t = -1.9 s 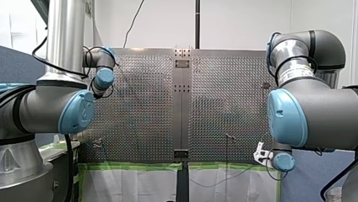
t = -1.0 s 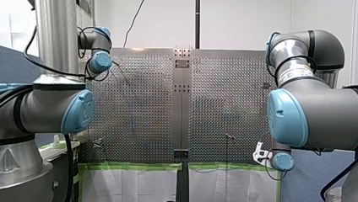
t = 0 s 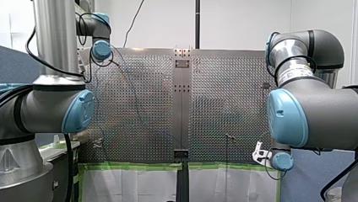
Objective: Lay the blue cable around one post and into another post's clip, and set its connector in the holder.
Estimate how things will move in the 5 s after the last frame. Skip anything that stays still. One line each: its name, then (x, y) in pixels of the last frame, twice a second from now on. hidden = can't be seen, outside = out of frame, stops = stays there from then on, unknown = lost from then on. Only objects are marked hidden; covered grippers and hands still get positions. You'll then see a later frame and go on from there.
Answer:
robot's left gripper: (98, 57) (100, 57) (99, 64) (104, 75) (106, 81) (106, 88) (110, 103) (113, 94) (108, 93) (103, 97) (96, 91)

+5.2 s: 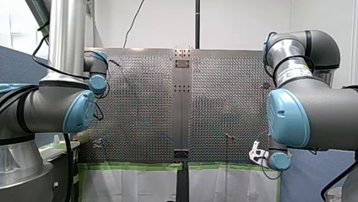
robot's left gripper: (97, 93) (103, 89) (103, 82) (103, 75) (105, 57) (107, 47) (112, 46) (111, 45) (110, 51) (107, 55) (105, 56)

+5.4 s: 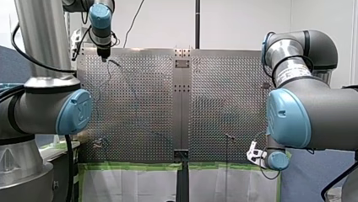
robot's left gripper: (105, 56) (110, 50) (122, 62) (129, 79) (141, 88) (162, 96) (183, 93) (200, 94) (197, 107) (193, 117) (198, 121)
robot's right gripper: (263, 162) (263, 162) (264, 159) (264, 149) (261, 143) (259, 145) (258, 146) (259, 147) (261, 143) (262, 131) (262, 127)

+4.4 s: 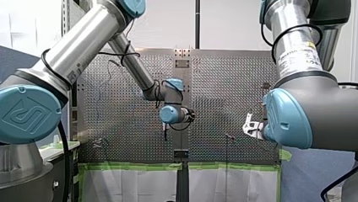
robot's left gripper: (193, 116) (199, 119) (193, 137) (199, 152) (198, 169) (188, 193) outside (191, 186) (193, 181) (197, 168) (198, 161)
robot's right gripper: (262, 134) (262, 127) (261, 127) (261, 127) (260, 127) (260, 127) stops

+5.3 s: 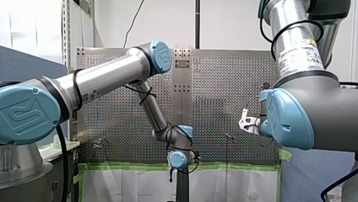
robot's left gripper: (197, 156) (194, 158) (194, 153) (190, 154) (190, 153) (190, 154) (190, 154) (191, 154) (192, 154) (193, 154) (200, 156)

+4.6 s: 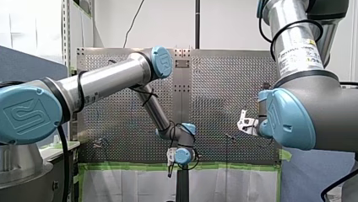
blue cable: (146, 135) (148, 135) (151, 133) (152, 133) (153, 133) (154, 133) (154, 132) (156, 131) (157, 129) (158, 127) (158, 126)
robot's left gripper: (194, 154) (202, 156) (204, 149) (204, 149) (210, 148) (209, 147) (211, 147) (212, 148) (212, 140) (208, 139) (211, 141)
robot's right gripper: (256, 129) (261, 130) (267, 130) (274, 131) (274, 136) (269, 132) (269, 130) (270, 134) (272, 131) (277, 131) (277, 131)

